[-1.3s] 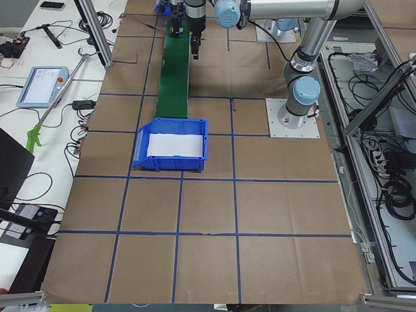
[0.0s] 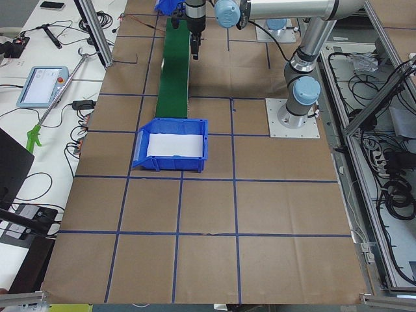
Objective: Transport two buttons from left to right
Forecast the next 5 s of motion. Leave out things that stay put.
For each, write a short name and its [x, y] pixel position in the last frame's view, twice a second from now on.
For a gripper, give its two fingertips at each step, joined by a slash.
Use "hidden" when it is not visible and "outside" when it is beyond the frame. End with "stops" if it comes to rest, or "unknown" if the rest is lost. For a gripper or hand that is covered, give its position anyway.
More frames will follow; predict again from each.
robot's right gripper: outside outside outside outside [178, 2]/outside [177, 3]/outside outside outside outside outside outside

